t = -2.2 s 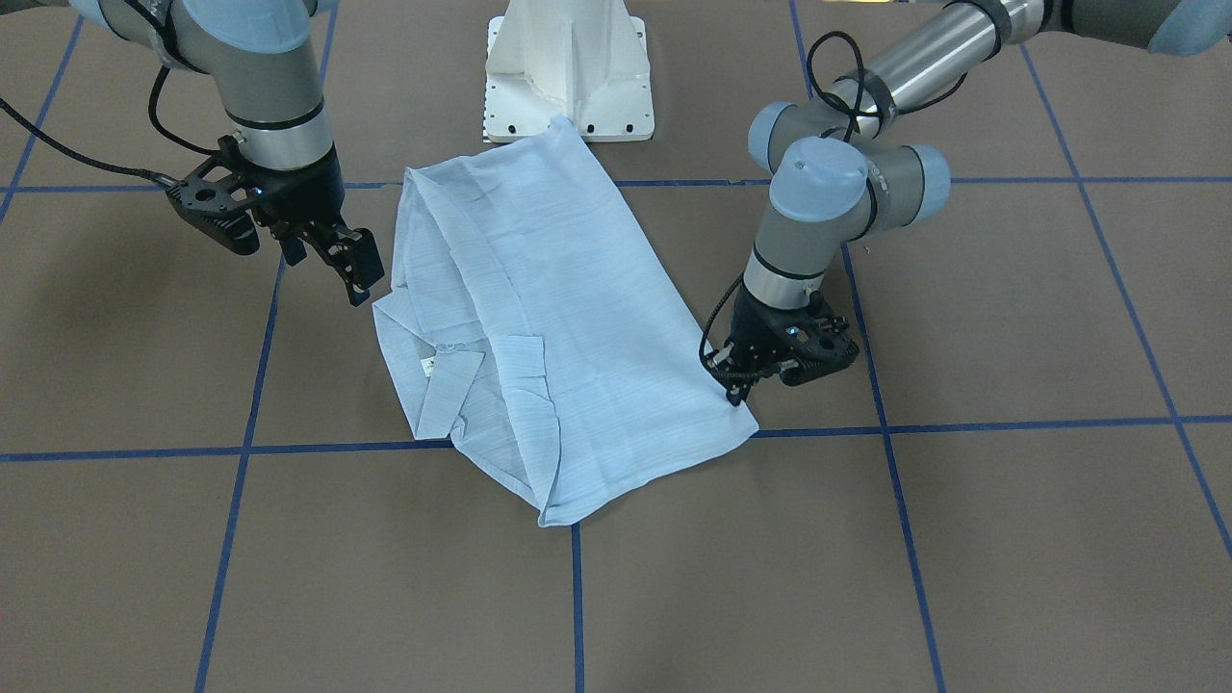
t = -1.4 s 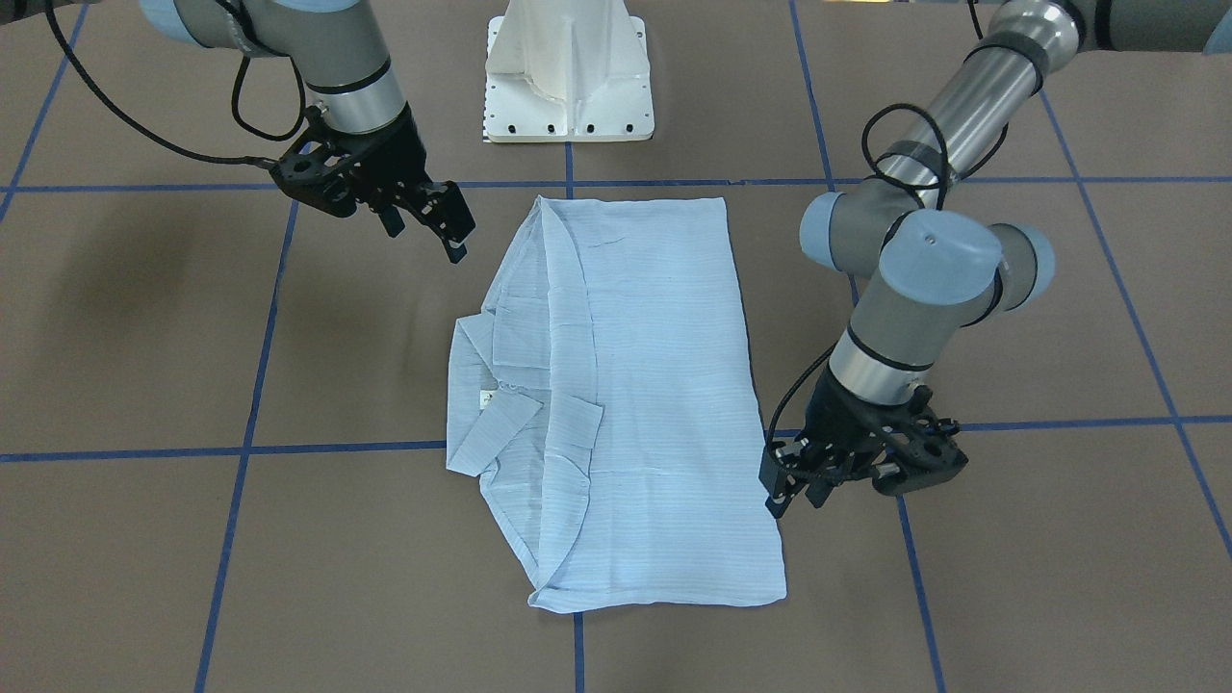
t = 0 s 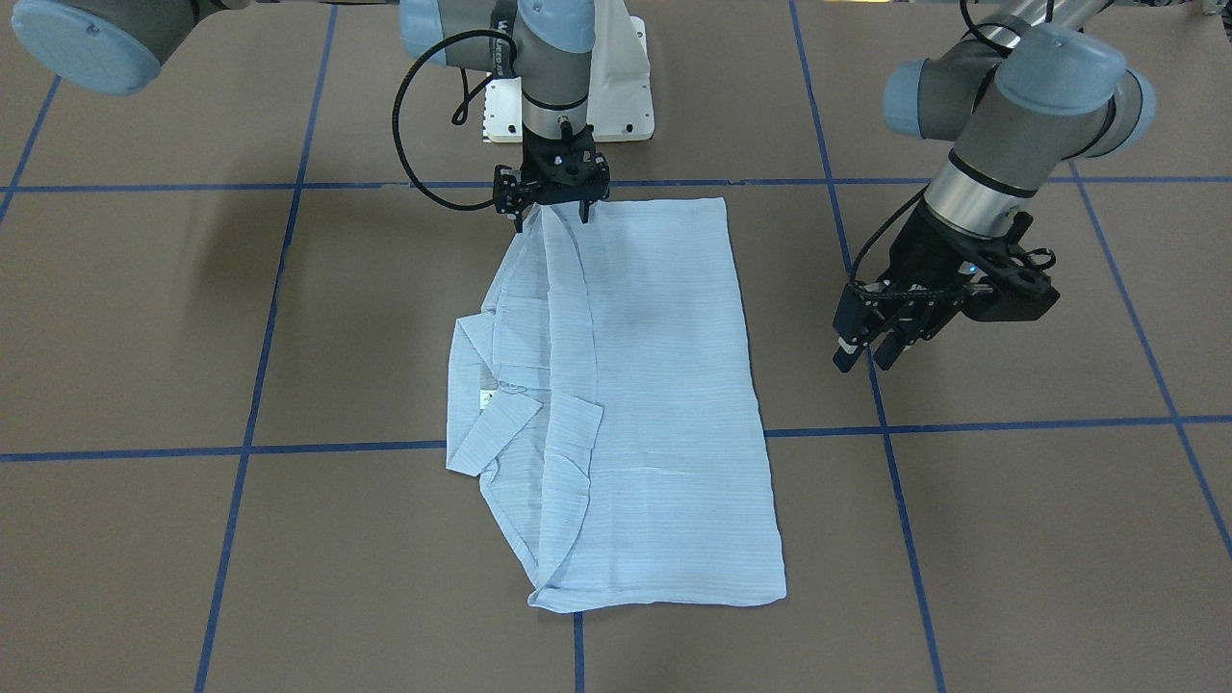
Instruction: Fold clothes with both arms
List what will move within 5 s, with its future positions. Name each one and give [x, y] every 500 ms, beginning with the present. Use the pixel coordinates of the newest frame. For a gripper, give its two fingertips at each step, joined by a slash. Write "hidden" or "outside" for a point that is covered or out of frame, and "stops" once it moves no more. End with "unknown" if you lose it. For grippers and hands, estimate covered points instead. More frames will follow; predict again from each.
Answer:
robot's left gripper: [878, 367]/[841, 369] [878, 367]/[840, 369] [874, 366]/[836, 367] [871, 362]/[833, 363] [873, 358]/[834, 358] [873, 357]/[835, 357] [871, 354]/[833, 354] [870, 347]/[831, 346] [862, 337]/[824, 337] stops
robot's right gripper: [580, 221]/[521, 230] [550, 225]/[493, 236] [477, 214]/[418, 224] [496, 220]/[435, 231] [575, 274]/[513, 285] [555, 308]/[493, 319] [452, 317]/[385, 331] [438, 311]/[367, 318] [499, 278]/[440, 258] [533, 237]/[496, 204] [540, 226]/[517, 193]

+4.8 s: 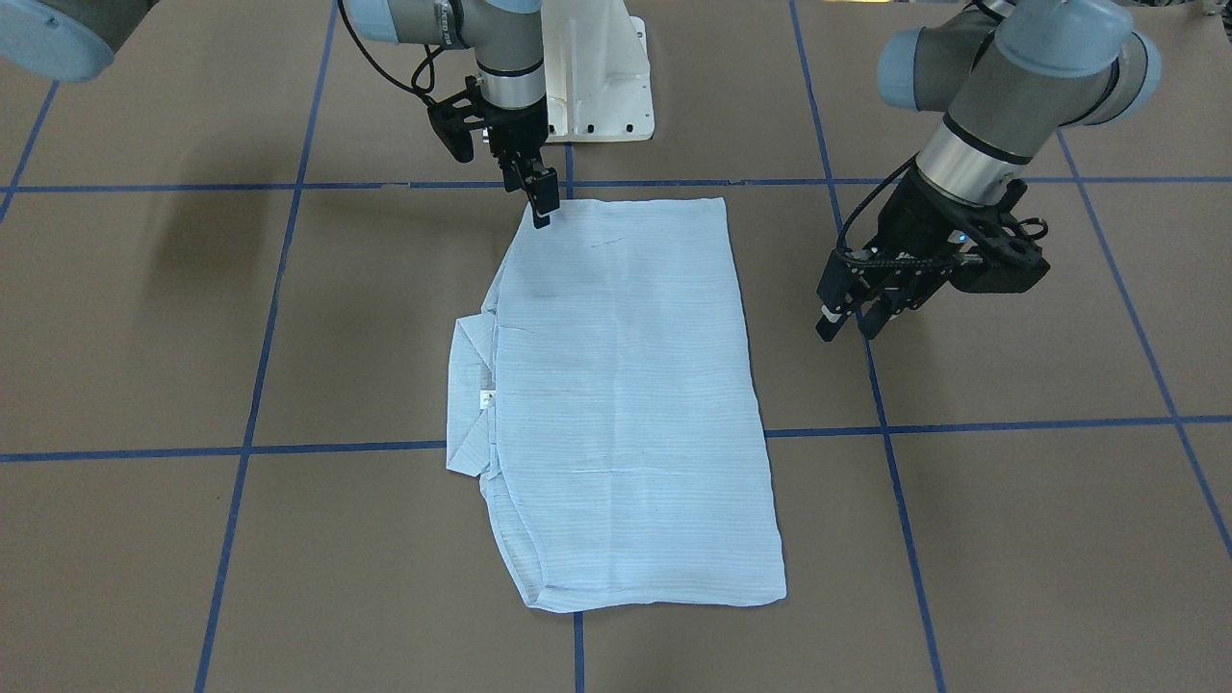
robot's left gripper: [863, 336]/[823, 338] [865, 340]/[825, 341] [865, 340]/[825, 341] [867, 342]/[827, 343] [868, 342]/[828, 344] [868, 342]/[828, 344] [868, 342]/[828, 343] [867, 340]/[827, 342] [867, 339]/[827, 340] [868, 336]/[828, 338] [802, 310]/[767, 315]
robot's right gripper: [541, 227]/[513, 194] [541, 226]/[518, 192] [544, 224]/[521, 191] [547, 224]/[524, 190] [551, 222]/[527, 191] [557, 221]/[531, 191] [560, 222]/[533, 192] [558, 226]/[532, 197] [558, 226]/[540, 205] [553, 218]/[552, 217] [544, 207]/[543, 207]

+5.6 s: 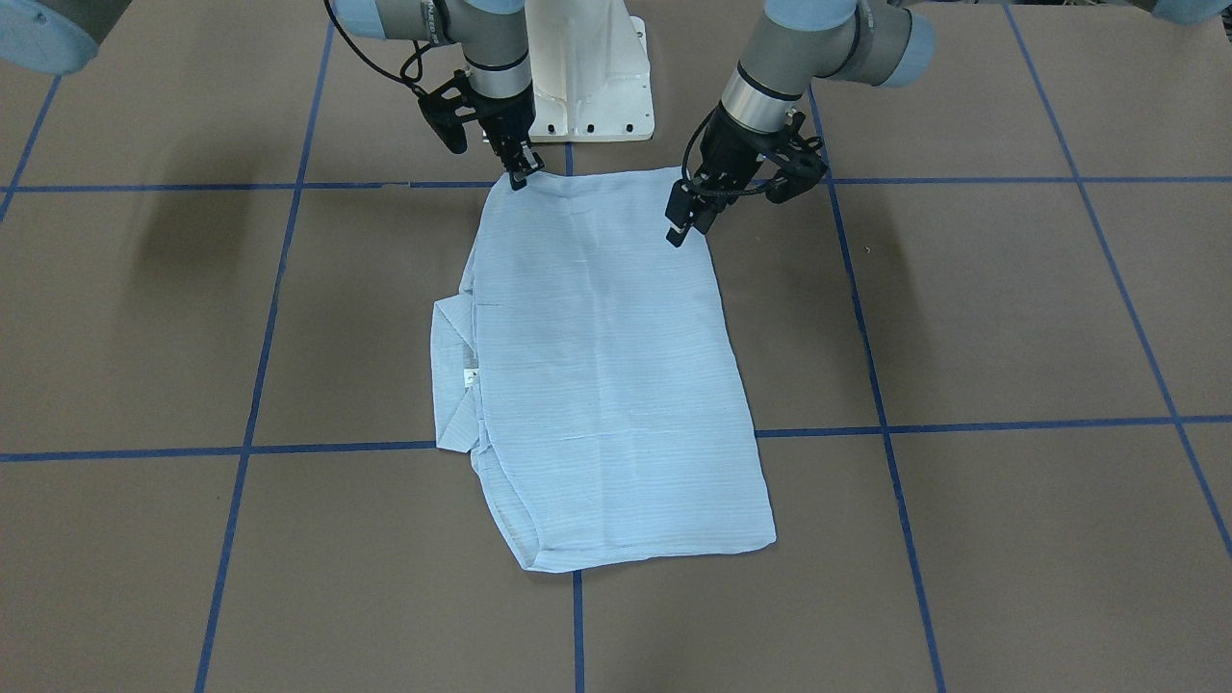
light blue shirt: [601, 377] [597, 372] [597, 372] [597, 372] [597, 372] [597, 372] [597, 372] [597, 372] [597, 372] [593, 357] [589, 339]
robot's left gripper: [698, 234]/[673, 245] [681, 191]/[658, 205] [680, 169]/[659, 187] [678, 155]/[661, 174] [681, 156]/[664, 175] [682, 167]/[667, 185] [678, 169]/[663, 185] [677, 165]/[662, 181] [670, 170]/[661, 179] [660, 166]/[660, 166] [643, 114]/[642, 114]
robot's right gripper: [518, 188]/[518, 188] [510, 186]/[510, 185] [510, 187]/[509, 187] [512, 185]/[511, 185] [511, 186]/[511, 186] [510, 187]/[510, 186] [512, 184]/[511, 184] [511, 184]/[511, 183] [511, 184]/[511, 183] [511, 182]/[510, 182] [506, 140]/[506, 139]

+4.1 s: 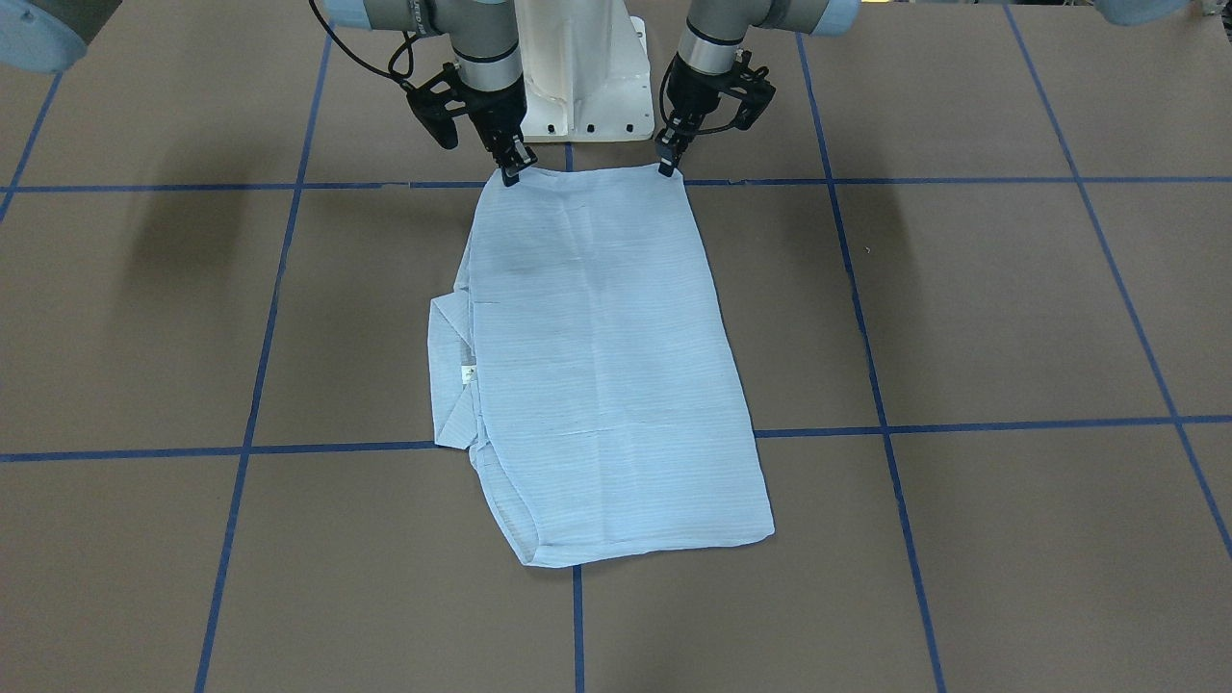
light blue shirt: [597, 372] [593, 354] [588, 336] [586, 331] [590, 361] [594, 389] [606, 410] stops
robot's left gripper: [668, 172]/[662, 178] [657, 160]/[657, 160] [641, 104]/[640, 104] [659, 109]/[659, 109] [690, 219]/[689, 219] [711, 343]/[711, 343] [748, 453]/[748, 453] [756, 485]/[755, 486] [769, 501]/[759, 508] [811, 512]/[797, 520] [948, 444]/[929, 444]
robot's right gripper: [511, 184]/[511, 184] [511, 179]/[511, 179] [504, 136]/[503, 135] [491, 155]/[490, 154] [507, 251]/[506, 250] [535, 363]/[534, 363] [549, 452]/[548, 452] [550, 477]/[550, 476] [555, 498]/[545, 488] [524, 543]/[474, 502] [378, 511]/[311, 479]

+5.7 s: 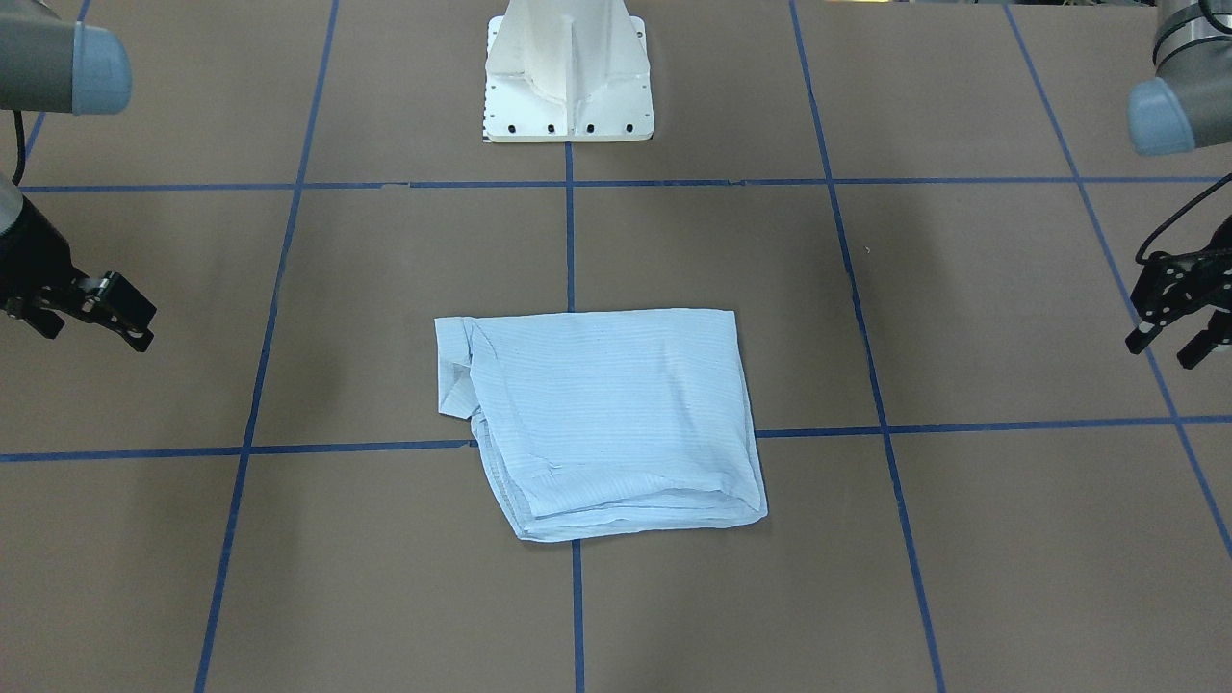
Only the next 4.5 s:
robot's left gripper: [1179, 365]/[1135, 352] outside outside outside outside outside outside stops
robot's right gripper: [146, 346]/[63, 334] [69, 290]/outside outside outside outside outside outside outside stops

